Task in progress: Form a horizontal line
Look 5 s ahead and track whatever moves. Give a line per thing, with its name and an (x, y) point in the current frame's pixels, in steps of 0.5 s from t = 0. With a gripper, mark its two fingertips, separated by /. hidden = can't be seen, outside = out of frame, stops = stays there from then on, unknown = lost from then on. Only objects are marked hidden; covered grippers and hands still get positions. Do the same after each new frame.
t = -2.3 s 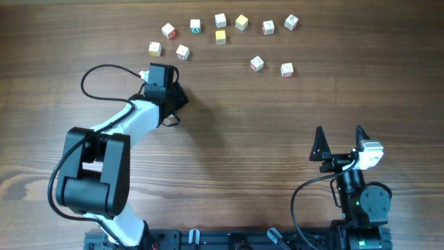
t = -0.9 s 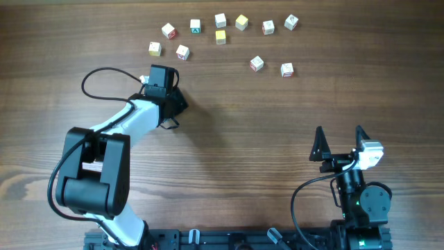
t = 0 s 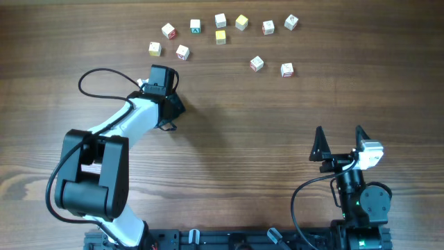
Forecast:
robot's left gripper: (171, 112)/(171, 112) (171, 114)/(171, 114) (171, 120)/(172, 120) (170, 120)/(171, 120) (167, 120)/(169, 120) (166, 118)/(168, 118) (168, 117)/(170, 117) (180, 101)/(199, 101) (160, 76)/(192, 74) (117, 81)/(153, 72) (97, 87)/(132, 71)
robot's right gripper: (320, 127)/(357, 126) (320, 127)/(357, 126) (320, 127)/(357, 126) (320, 127)/(357, 126) (320, 127)/(357, 126) (320, 127)/(357, 126) (320, 127)/(357, 126) (320, 127)/(357, 126) (323, 124)/(359, 123) (314, 129)/(319, 134) (302, 133)/(310, 136)

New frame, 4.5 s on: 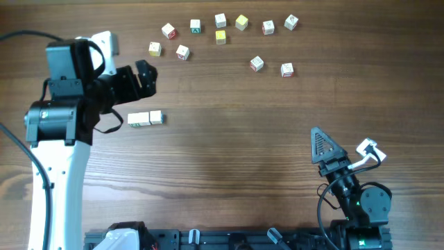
robot's left gripper: (117, 81)/(153, 72) (97, 87)/(132, 71) stops
robot's right gripper: (314, 129)/(319, 134) (302, 133)/(310, 136) (289, 119)/(306, 129) (277, 98)/(298, 105) (281, 78)/(303, 83) (277, 70)/(300, 77) (272, 42)/(297, 45) (264, 26)/(292, 29) (248, 38)/(277, 36) (244, 71)/(266, 61) (248, 64)/(260, 58)

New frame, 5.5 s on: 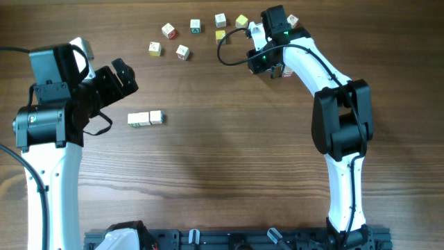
white letter block with blue and red faces: hidden (217, 87) (174, 116) (171, 111) hidden hidden (170, 108) (169, 112) (168, 115) stops
robot's right gripper: (251, 66)/(259, 63) (214, 85)/(220, 85) (171, 112)/(179, 112) (167, 106)/(177, 108) (163, 107)/(178, 110) (163, 88)/(178, 89) (170, 91)/(171, 91) (170, 99)/(170, 99) (166, 103)/(166, 102) (163, 104)/(163, 104) (191, 98)/(191, 98)

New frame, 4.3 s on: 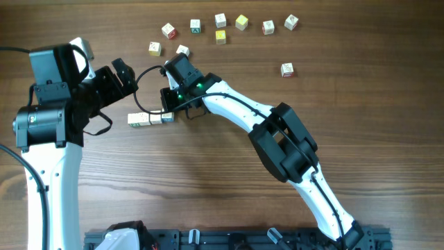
robot's right gripper: (164, 104)/(164, 104) (175, 97)/(175, 97) (181, 109)/(181, 109) (176, 112)/(177, 112) (187, 112)/(187, 112) (210, 63)/(233, 65) (227, 18)/(256, 13) (247, 21)/(276, 20) (263, 27)/(275, 27) stops

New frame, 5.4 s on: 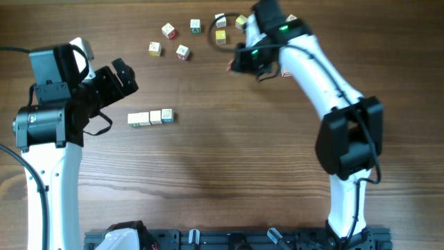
white letter block with red side: (233, 66) hidden hidden hidden (185, 113) hidden hidden (185, 115) stops
robot's right gripper: (235, 67)/(242, 68) (191, 108)/(198, 107) (196, 107)/(204, 107) (194, 109)/(202, 108) (182, 115)/(191, 114) (179, 116)/(194, 114) (175, 106)/(194, 103) (210, 103)/(214, 103) (194, 124)/(194, 124) (195, 124)/(195, 124) (193, 118)/(193, 118)

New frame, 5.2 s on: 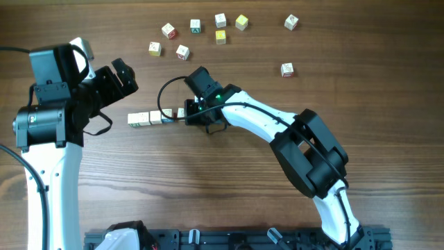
white letter block with red side: (183, 115) (181, 115) (179, 115) (176, 115) stops
robot's right gripper: (191, 118)/(192, 118) (191, 113)/(191, 113) (188, 113)/(188, 113) (185, 114)/(185, 114) (184, 114)/(184, 114) (188, 112)/(188, 112) (188, 112)/(188, 112) (186, 114)/(186, 114) stops

